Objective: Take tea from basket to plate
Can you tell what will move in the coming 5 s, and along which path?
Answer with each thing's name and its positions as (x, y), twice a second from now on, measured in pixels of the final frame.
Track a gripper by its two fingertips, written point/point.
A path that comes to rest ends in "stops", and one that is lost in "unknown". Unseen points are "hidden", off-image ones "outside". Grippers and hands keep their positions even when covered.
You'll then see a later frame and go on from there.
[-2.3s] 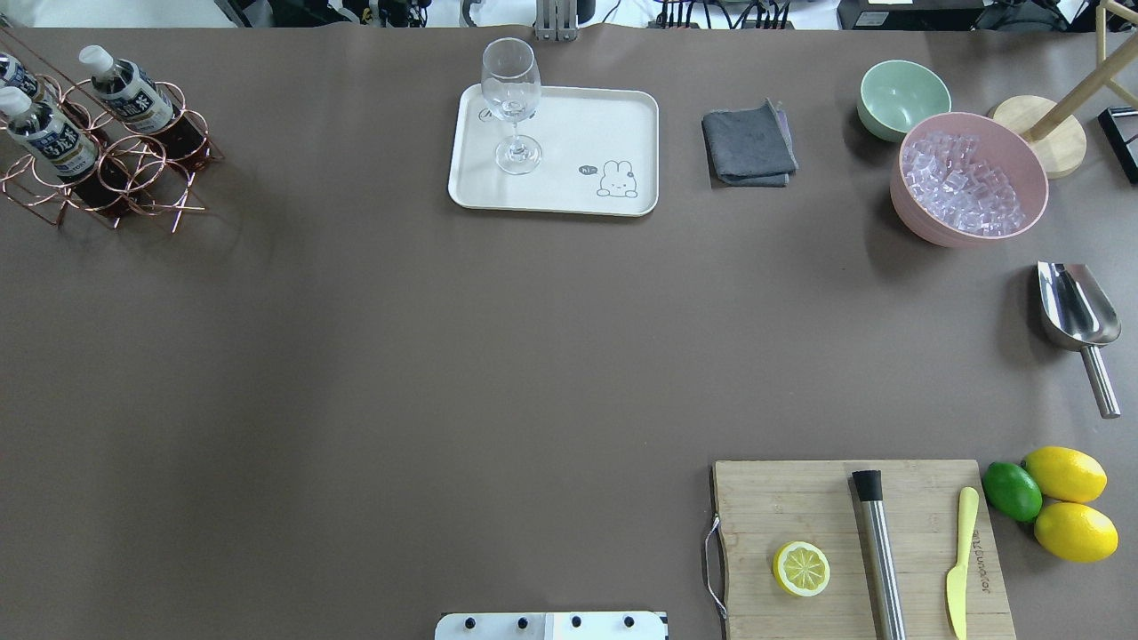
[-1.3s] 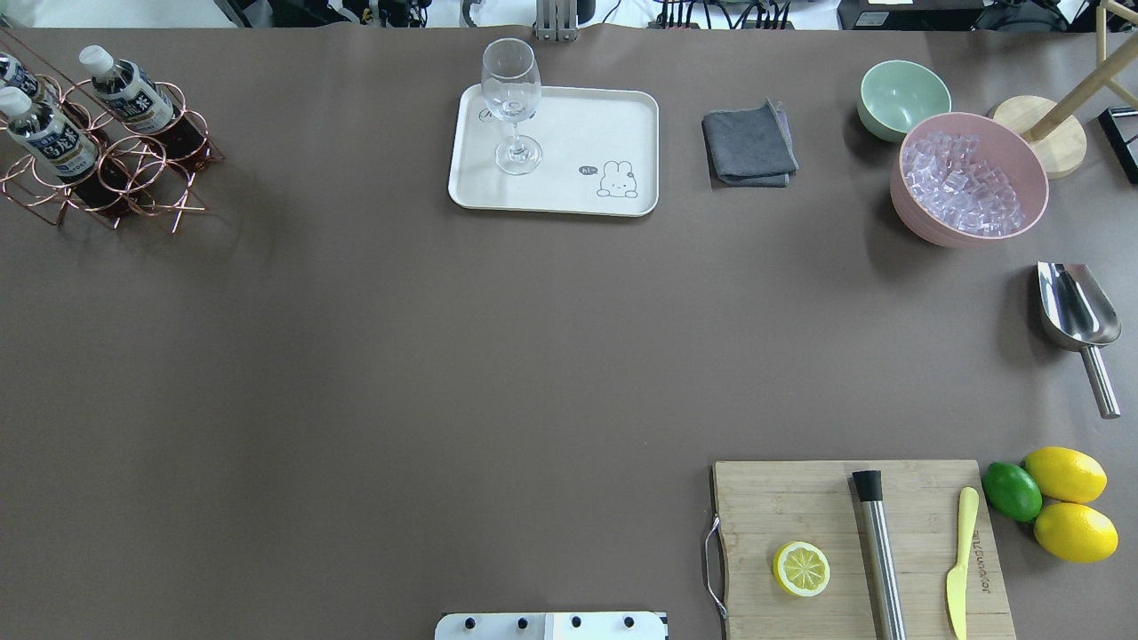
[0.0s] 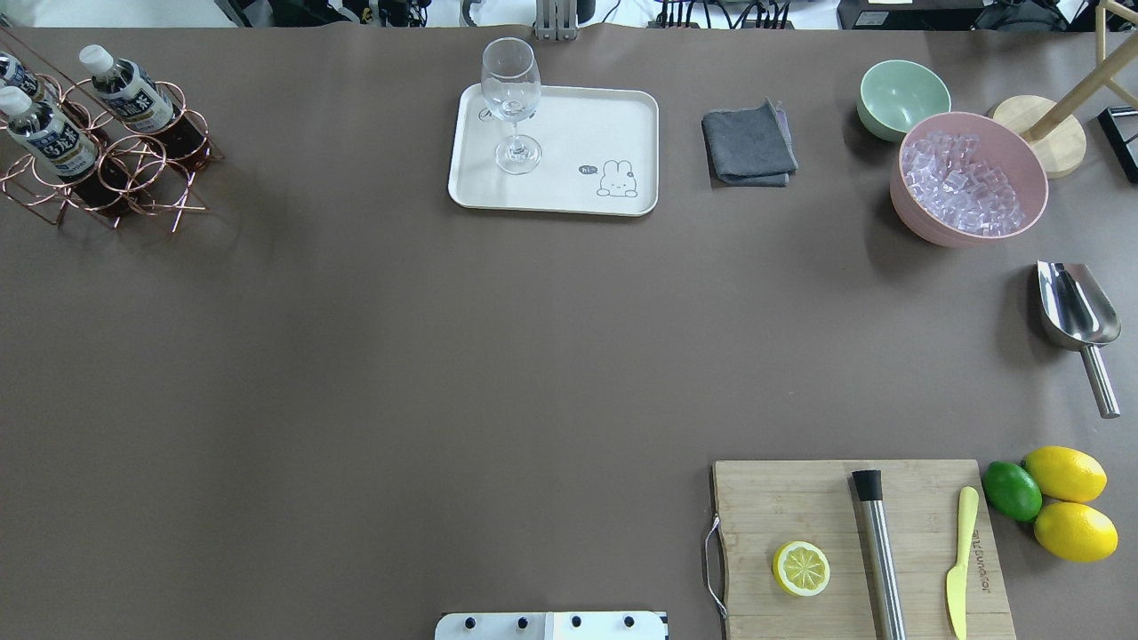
copper wire basket: (100, 146) (100, 146) (108, 144) (117, 143) (177, 164) (286, 206) (396, 248) (469, 284) (513, 314) (539, 333) (540, 334)
tea bottle with white cap: (148, 108) (148, 108) (162, 103) (177, 97) (242, 115) (355, 157) (467, 198) (540, 234) (582, 266) (607, 285) (607, 286)
tea bottle with white cap: (68, 155) (68, 155) (76, 155) (86, 155) (151, 177) (269, 222) (387, 266) (464, 305) (510, 338) (537, 358) (538, 359)
tea bottle with white cap: (39, 103) (39, 103) (43, 98) (48, 92) (105, 112) (215, 158) (325, 204) (396, 242) (438, 275) (463, 296) (464, 297)
robot's left gripper: outside outside outside outside outside (153, 33)/(150, 52) (335, 106)/(334, 125) (445, 174)/(446, 194) (500, 218)/(501, 238) (511, 238)/(513, 258) (515, 240)/(517, 260)
robot's right gripper: outside outside outside outside outside (1053, 135)/(1106, 120) (928, 104)/(981, 86) (830, 85)/(885, 71) (751, 127)/(811, 106) (737, 175)/(798, 150) (679, 221)/(749, 195)

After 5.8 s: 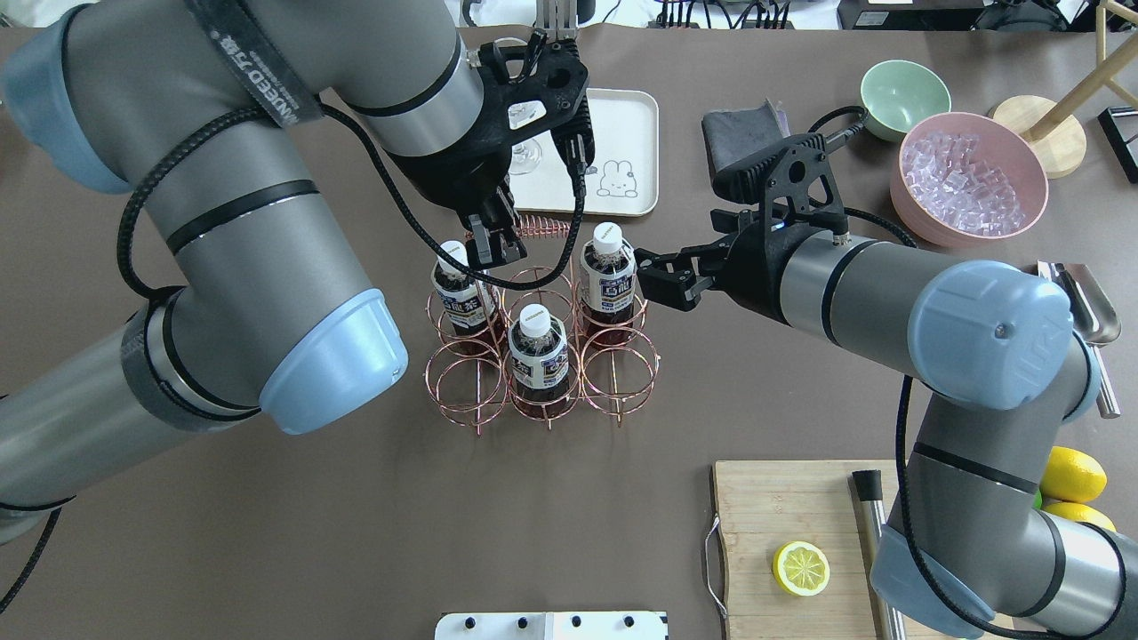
tea bottle with white cap: (608, 288) (607, 289) (606, 290) (606, 288) (605, 286) (604, 284) (604, 283) (612, 268) (610, 237) (620, 217) (683, 167)
robot's right gripper: (635, 255)/(705, 219) (620, 273)/(684, 234) (608, 271)/(669, 230) (587, 259)/(648, 218) (572, 247)/(633, 208) (564, 246)/(610, 216) (573, 238)/(595, 223) (583, 219)/(606, 203) (580, 180)/(605, 165) (586, 156)/(612, 140) (619, 59)/(647, 45)

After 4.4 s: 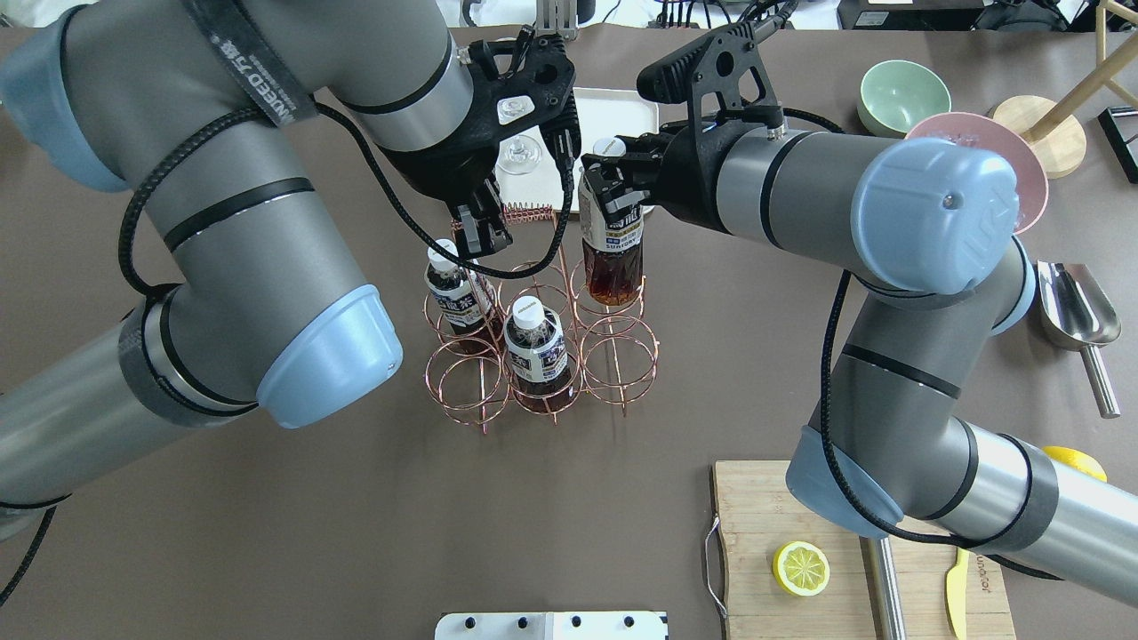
copper wire basket: (541, 327) (541, 327) (541, 327) (526, 293) (458, 235) (339, 202) (190, 160) (129, 154) (88, 156) (82, 158) (78, 159)
tea bottle with white cap: (612, 224) (675, 174) (737, 125) (784, 118) (741, 65) (676, 48) (624, 89) (614, 101) stops
tea bottle with white cap: (537, 354) (537, 354) (537, 354) (523, 321) (454, 263) (330, 223) (173, 173) (100, 165) (44, 167) (36, 166) (32, 166)
tea bottle with white cap: (462, 297) (462, 297) (462, 297) (447, 267) (371, 211) (245, 169) (94, 108) (46, 106) (19, 117) stops
robot's left gripper: (499, 227)/(501, 247) (499, 227)/(501, 247) (499, 227)/(501, 247) (482, 198)/(485, 218) (387, 121)/(391, 141) (226, 58)/(228, 78) (28, 1)/(27, 21) outside outside outside outside
robot's right gripper: (584, 161)/(609, 146) (610, 74)/(637, 59) (713, 34)/(740, 19) (775, 53)/(799, 40) outside outside (603, 28)/(626, 22) (593, 55)/(616, 49) (578, 60)/(634, 45) (576, 54)/(641, 35) (571, 34)/(646, 11)

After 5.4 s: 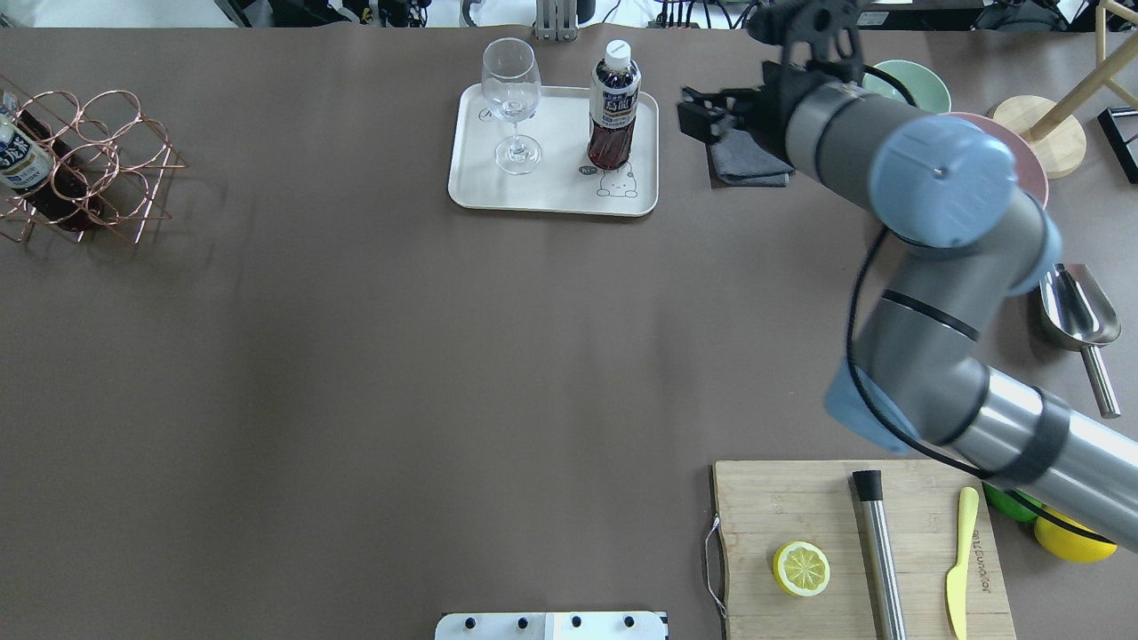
copper wire basket: (75, 160) (75, 160) (78, 156) (79, 153) (94, 148) stops
robot's right gripper: (673, 89)/(746, 67) (846, 225)/(912, 208) (973, 266)/(1047, 266) outside outside outside outside outside outside outside outside

